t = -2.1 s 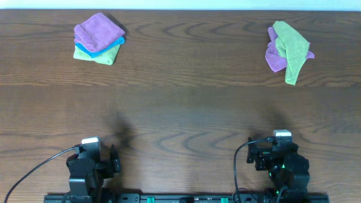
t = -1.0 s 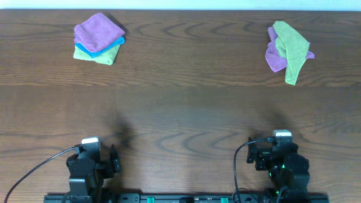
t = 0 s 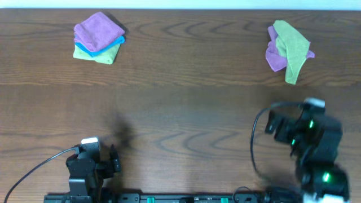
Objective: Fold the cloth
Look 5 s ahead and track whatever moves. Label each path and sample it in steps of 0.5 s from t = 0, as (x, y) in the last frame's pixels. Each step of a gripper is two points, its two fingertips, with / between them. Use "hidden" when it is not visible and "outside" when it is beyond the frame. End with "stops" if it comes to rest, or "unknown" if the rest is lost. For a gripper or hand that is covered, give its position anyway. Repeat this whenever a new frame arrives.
light green cloth: (292, 50) (292, 50) (292, 50) (292, 50) (288, 54) (276, 64) (228, 95) (186, 102) (172, 91) stops
robot's left gripper: (85, 150)/(114, 147) (84, 150)/(114, 147) (84, 150)/(114, 147) (84, 150)/(114, 147) (84, 150)/(114, 147) (84, 150)/(114, 147) (84, 150)/(114, 147) (84, 150)/(114, 147) (84, 150)/(114, 147) (85, 150)/(114, 146) (96, 136)/(124, 135)
robot's right gripper: (272, 109)/(302, 117) (291, 52)/(318, 63) (285, 43)/(309, 52) (281, 47)/(301, 54) (291, 48)/(291, 48) (298, 41)/(298, 41) (237, 82)/(237, 82) (176, 96)/(179, 94) (189, 91)/(213, 79) (191, 106)/(208, 91) (199, 100)/(199, 100)

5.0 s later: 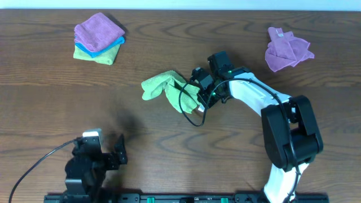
light green cloth: (172, 91) (173, 92) (173, 92) (173, 92) (174, 92) (174, 89) (173, 77) (176, 65) (181, 51) (184, 67) (185, 91)
robot's left gripper: (96, 136)/(124, 135) (127, 107)/(148, 101) (163, 106)/(177, 100) (172, 107)/(186, 100) (171, 101)/(183, 95) (179, 90)/(179, 90) (144, 62)/(145, 62) (141, 44)/(141, 44) (146, 27)/(146, 27) (152, 55)/(152, 55) (148, 99)/(148, 99)
robot's right gripper: (199, 100)/(199, 100) (200, 100)/(200, 100) (200, 100)/(200, 100) (199, 100)/(199, 100) (199, 101)/(199, 101) (199, 100)/(199, 100) (209, 91)/(209, 91) (218, 76)/(218, 76) (220, 51)/(220, 51) (224, 78)/(224, 78) (222, 108)/(222, 108)

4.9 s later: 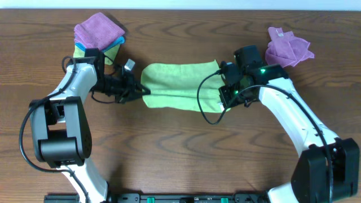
light green cloth: (184, 86) (187, 108) (190, 111) (193, 114) (195, 116) (199, 116) (201, 114) (202, 113) stops
robot's left gripper: (149, 93)/(150, 93) (142, 116)/(146, 114) (134, 120)/(148, 112) (145, 131)/(153, 122) (156, 126)/(163, 119) (173, 131)/(181, 124) (173, 112)/(174, 112) (174, 94)/(174, 93) (174, 90)/(176, 85) (159, 108)/(166, 95) (154, 117)/(166, 109)
robot's right gripper: (223, 100)/(223, 100) (223, 133)/(227, 133) (221, 129)/(243, 125) (225, 129)/(250, 125) (228, 131)/(255, 128) (228, 131)/(256, 128) (234, 132)/(262, 130) (251, 138)/(282, 142) (230, 129)/(256, 132) (223, 139)/(248, 142) (223, 144)/(246, 148)

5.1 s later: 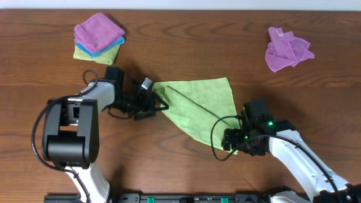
light green cloth: (202, 110) (202, 110) (202, 110) (204, 110) (204, 113) (204, 115) (199, 118) (196, 120) (187, 125) (185, 130) (185, 130)
robot's left gripper: (156, 114)/(168, 108) (165, 106)/(178, 104) (165, 104)/(178, 102) (173, 107)/(187, 106) (179, 123)/(188, 115) (183, 125)/(187, 113) (182, 122)/(187, 113) (169, 118)/(173, 106) (148, 149)/(165, 140) (139, 150)/(159, 145) (142, 162)/(161, 154)
robot's right gripper: (222, 144)/(245, 148) (222, 144)/(241, 148) (229, 142)/(229, 142) (231, 146)/(231, 146) (233, 145)/(233, 145) (234, 145)/(234, 145) (233, 144)/(233, 144) (233, 144)/(233, 144) (233, 144)/(233, 144) (230, 141)/(238, 143) (232, 134)/(247, 136)

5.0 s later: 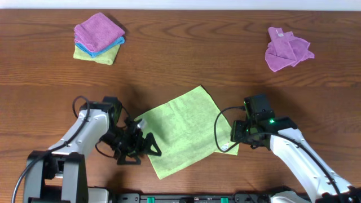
light green cloth: (185, 130) (185, 130) (185, 130) (186, 129) (189, 129) (198, 129) (201, 146) (196, 129) (189, 102) (183, 76) (182, 70)
robot's left gripper: (142, 164)/(161, 156) (153, 170)/(168, 157) (167, 163)/(177, 155) (174, 155)/(174, 155) (173, 150)/(173, 149) (175, 121)/(175, 121) (167, 137)/(167, 137) (159, 120)/(160, 120) (158, 76)/(158, 75) (148, 56)/(163, 43) (141, 62)/(156, 50)
robot's right gripper: (232, 133)/(248, 136) (235, 132)/(248, 135) (234, 135)/(249, 138) (224, 138)/(240, 141) (229, 147)/(229, 147) (238, 149)/(238, 149) (246, 145)/(246, 145) (242, 122)/(242, 122) (224, 75)/(224, 75) (218, 58)/(233, 57) (214, 79)/(231, 79)

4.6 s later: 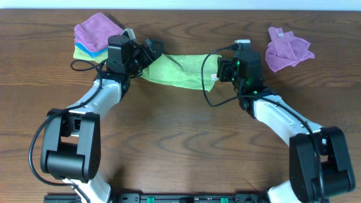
robot's left gripper: (147, 56)/(162, 43) (140, 66)/(156, 54) (132, 67)/(151, 58) (133, 74)/(151, 66) (124, 75)/(139, 66) (138, 75)/(147, 69) (140, 74)/(142, 72) (140, 74)/(140, 74) (139, 75)/(140, 74) (141, 74)/(143, 73) (143, 74)/(143, 74)
robot's right gripper: (219, 59)/(234, 59) (215, 81)/(231, 82) (212, 85)/(221, 88) (209, 86)/(217, 88) (209, 86)/(217, 89) (208, 86)/(216, 89) (208, 86)/(215, 89) (207, 100)/(215, 102) (210, 95)/(218, 97) (210, 95)/(218, 97) (206, 96)/(214, 98)

